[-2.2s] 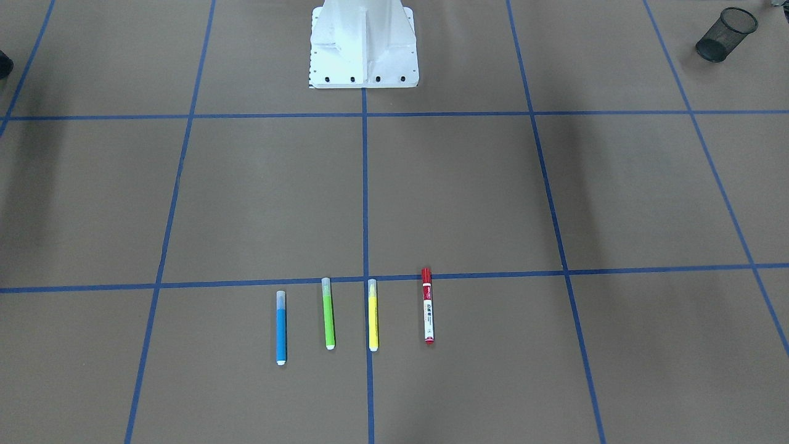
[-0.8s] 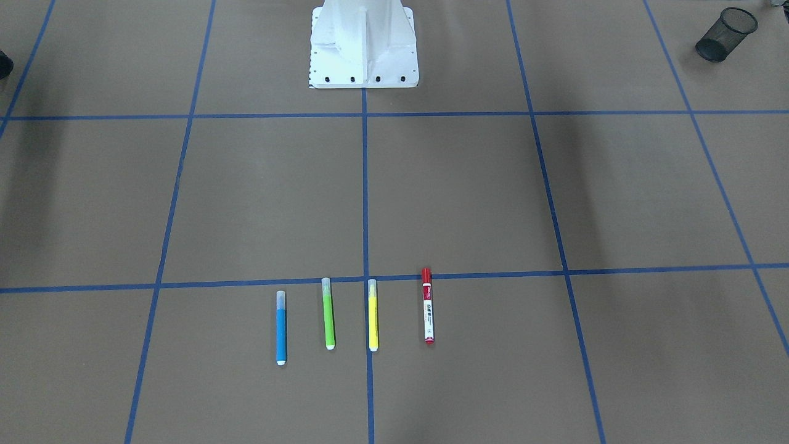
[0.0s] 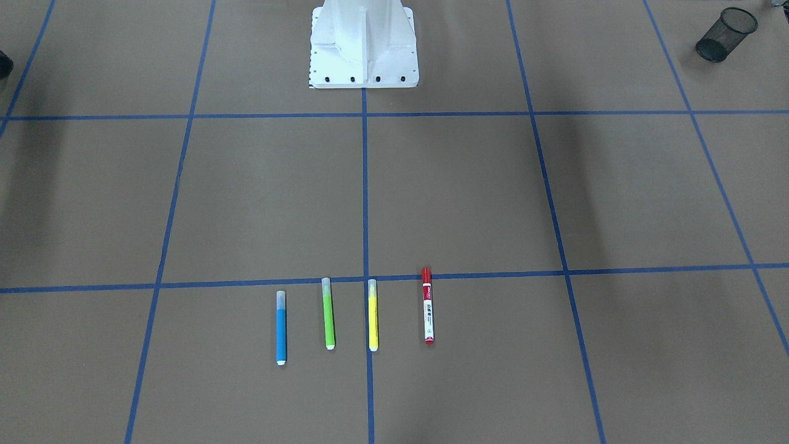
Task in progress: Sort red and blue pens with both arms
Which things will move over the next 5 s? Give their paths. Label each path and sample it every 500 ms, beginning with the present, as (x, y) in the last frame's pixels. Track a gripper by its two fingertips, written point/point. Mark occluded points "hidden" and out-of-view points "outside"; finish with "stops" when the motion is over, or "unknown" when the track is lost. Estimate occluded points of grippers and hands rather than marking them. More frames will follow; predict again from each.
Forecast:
robot's left gripper: outside outside outside outside/(784, 214) (766, 257)/(711, 246) (648, 283)/(594, 277) (543, 298)/(491, 296) (481, 290)/(434, 289) (455, 286)/(413, 284) (444, 289)/(409, 287) (438, 288)/(410, 287)
robot's right gripper: outside outside outside outside outside (1, 237)/outside (60, 257)/(0, 268) (104, 271)/(44, 279) (140, 277)/(82, 283) (153, 281)/(98, 285) (155, 281)/(99, 286)

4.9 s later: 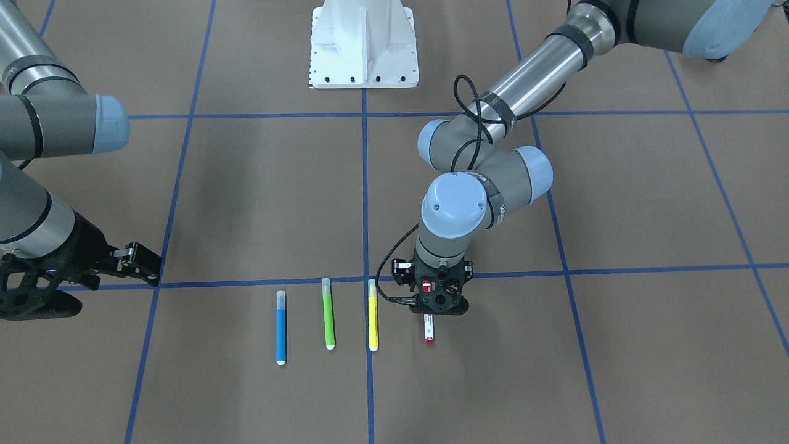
red and white marker: (428, 306) (428, 306) (428, 306) (428, 306) (429, 308) (441, 318) (477, 344) (517, 362) (535, 368) stops
robot's left gripper: (438, 288)/(410, 287) (436, 288)/(412, 287) (436, 288)/(414, 286) (435, 287)/(414, 286) (432, 287)/(417, 287) (435, 295)/(427, 295) (468, 315)/(459, 315) (514, 333)/(505, 333) (530, 336)/(521, 336) stops
robot's right gripper: (155, 281)/(99, 286) (154, 283)/(99, 287) (154, 283)/(99, 288) (154, 284)/(98, 288) (153, 284)/(97, 289) (155, 285)/(100, 291) (194, 294)/(138, 297) (259, 302)/(205, 304) (269, 302)/(218, 307) (278, 298)/(229, 304) (288, 302)/(239, 309)

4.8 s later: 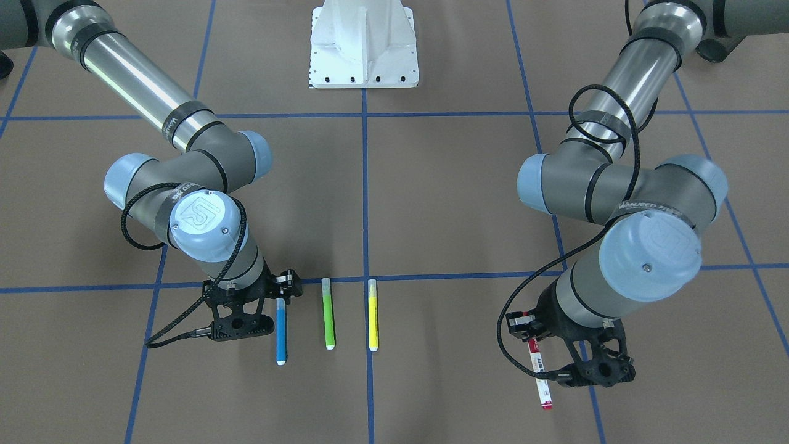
red and white marker: (539, 368) (539, 368) (539, 367) (541, 366) (542, 364) (575, 363) (628, 362) hidden hidden hidden hidden
blue pen: (281, 328) (281, 328) (281, 328) (279, 329) (278, 330) (238, 335) (175, 341) hidden hidden hidden hidden
robot's left gripper: (532, 335)/(523, 336) (532, 335)/(523, 336) (532, 335)/(523, 335) (534, 333)/(525, 334) (535, 333)/(526, 334) (536, 332)/(527, 333) (602, 334)/(593, 335) (699, 296)/(689, 296) (754, 230)/(745, 230) outside outside
robot's right gripper: (286, 301)/(237, 308) (291, 306)/(243, 313) (298, 305)/(254, 313) (292, 306)/(267, 311) (284, 308)/(273, 310) (273, 317)/(264, 318) (198, 320)/(187, 322) (67, 296)/(55, 299) outside outside outside

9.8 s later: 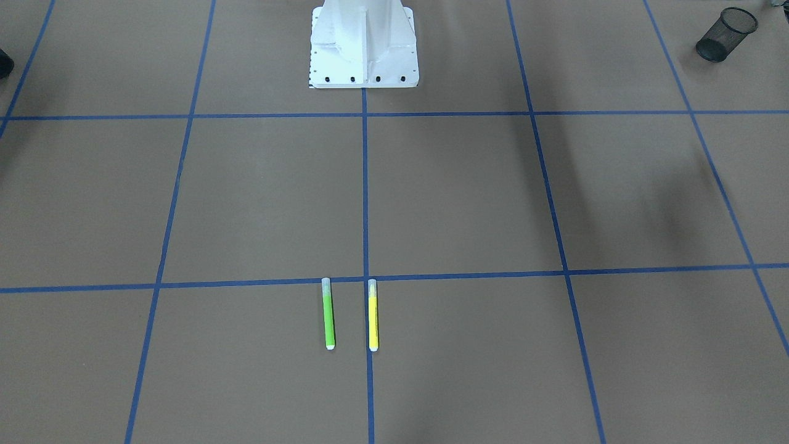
red and white marker: hidden hidden (772, 8) (762, 6) (751, 3) (749, 7) (751, 15) (742, 29) (737, 36) stops
robot's left gripper: outside outside outside outside outside outside outside outside outside/(762, 8) outside outside

